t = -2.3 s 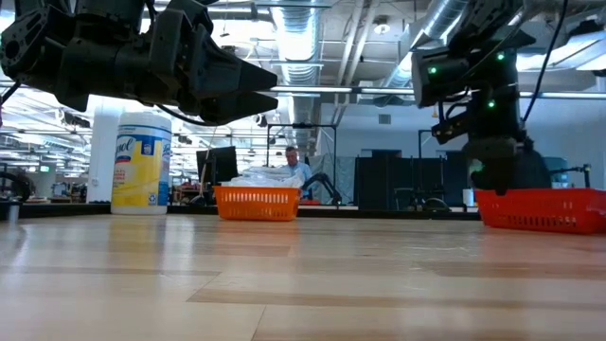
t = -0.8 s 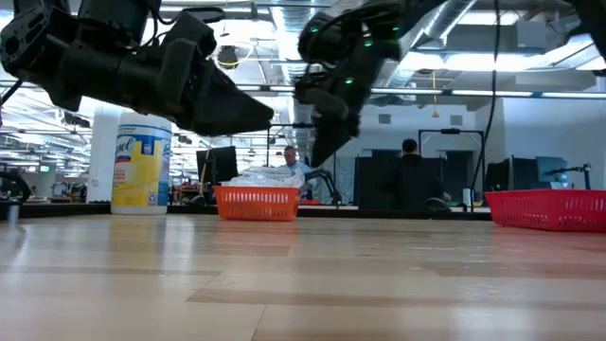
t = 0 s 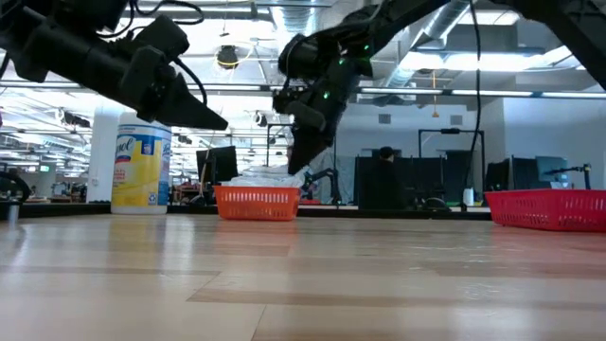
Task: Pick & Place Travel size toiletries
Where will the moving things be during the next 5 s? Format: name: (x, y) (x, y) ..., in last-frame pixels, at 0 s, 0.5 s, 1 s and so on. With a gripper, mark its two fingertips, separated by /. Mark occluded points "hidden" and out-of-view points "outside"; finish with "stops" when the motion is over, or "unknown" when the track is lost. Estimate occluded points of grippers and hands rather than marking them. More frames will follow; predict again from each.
robot's right gripper: (290, 170)/(290, 170) (278, 190)/(278, 190) (270, 191)/(270, 191) (265, 189)/(265, 189) (265, 189)/(265, 189) (284, 177)/(284, 177) (331, 174)/(331, 174) (503, 160)/(503, 160) outside outside outside

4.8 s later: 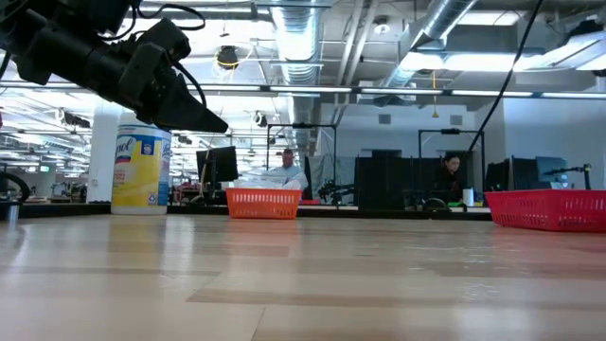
robot's left gripper: (227, 127)/(227, 127) (228, 127)/(228, 127) (228, 127)/(228, 127) (228, 127)/(228, 127) (213, 147)/(213, 147) (114, 201)/(114, 201) outside outside outside outside (28, 184)/(28, 184)
robot's right gripper: outside outside outside outside (521, 127)/(521, 127) (466, 127)/(466, 127) (472, 122)/(472, 122) (480, 119)/(480, 119) (473, 120)/(473, 120) (448, 119)/(448, 119) (409, 118)/(409, 118)

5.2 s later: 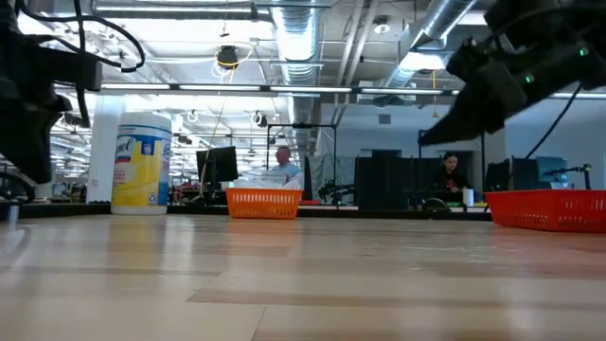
robot's left gripper: (45, 181)/(45, 181) (64, 176)/(64, 177) (88, 168)/(88, 168) (114, 153)/(114, 153) (208, 77)/(208, 77) (166, 63)/(166, 63) (146, 55)/(145, 55) (142, 63)/(141, 63) (146, 67)/(146, 67) stops
robot's right gripper: (416, 139)/(416, 139) (437, 140)/(437, 140) (455, 127)/(455, 127) (467, 93)/(467, 93) stops

